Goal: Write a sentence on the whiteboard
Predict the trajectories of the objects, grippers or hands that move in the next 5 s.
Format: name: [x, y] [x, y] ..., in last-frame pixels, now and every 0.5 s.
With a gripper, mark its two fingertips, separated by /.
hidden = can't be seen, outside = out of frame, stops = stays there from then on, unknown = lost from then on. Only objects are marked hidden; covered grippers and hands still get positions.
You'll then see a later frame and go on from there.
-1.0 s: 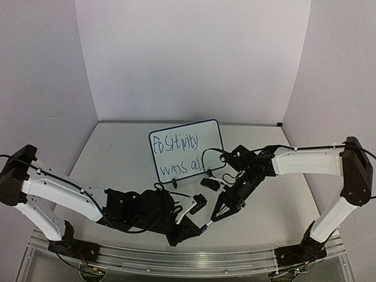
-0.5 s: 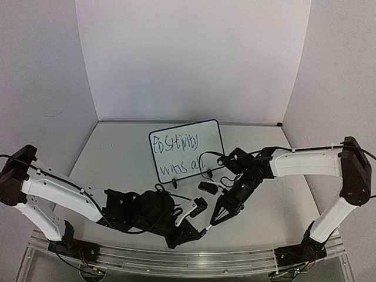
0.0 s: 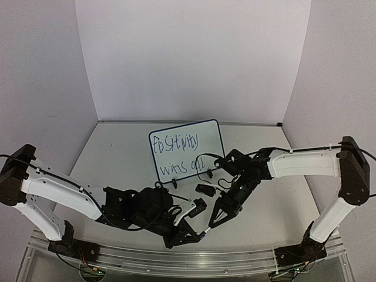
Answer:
white marker pen: [214, 223] [211, 230] [213, 211] [211, 211] [210, 211] [210, 211] [208, 215] [204, 218] [202, 215] [214, 199] [222, 188]
blue marker cap: [201, 236] [197, 247] [199, 223] [197, 223] [196, 223] [195, 224] [193, 229] [189, 231] [186, 228] [199, 207] [209, 193]
left gripper: [200, 240]/[199, 236] [211, 210]/[210, 206] [193, 221]/[193, 217] [196, 229]/[196, 223] [199, 230]/[198, 224] [198, 231]/[198, 225] [195, 236]/[196, 230] [191, 239]/[192, 233] [188, 235]/[189, 229] [171, 206]/[172, 202] [147, 179]/[147, 175]
right gripper: [209, 226]/[211, 229] [206, 234]/[209, 237] [208, 213]/[211, 216] [206, 213]/[209, 216] [204, 213]/[207, 216] [204, 214]/[207, 217] [201, 218]/[205, 222] [197, 221]/[201, 224] [195, 218]/[199, 222] [208, 200]/[211, 204] [223, 182]/[225, 186]

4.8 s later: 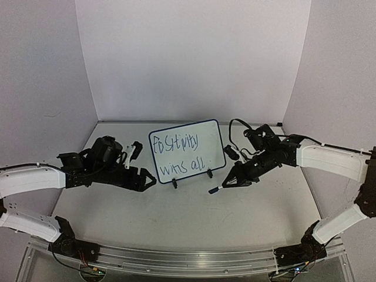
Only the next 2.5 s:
white marker pen: [227, 184] [217, 192] [207, 199] [204, 201] stops
blue marker cap: [214, 190] [203, 196] [192, 202] [189, 204] stops
left gripper: [156, 183]/[156, 179] [138, 175]/[138, 171] [120, 167]/[120, 163] [104, 162]/[103, 158] [96, 160]/[94, 153] [89, 159]/[86, 147]
right gripper: [222, 184]/[224, 188] [223, 180]/[227, 184] [224, 175]/[230, 180] [251, 161]/[256, 166] [268, 153]/[269, 163] [283, 147]/[279, 161]

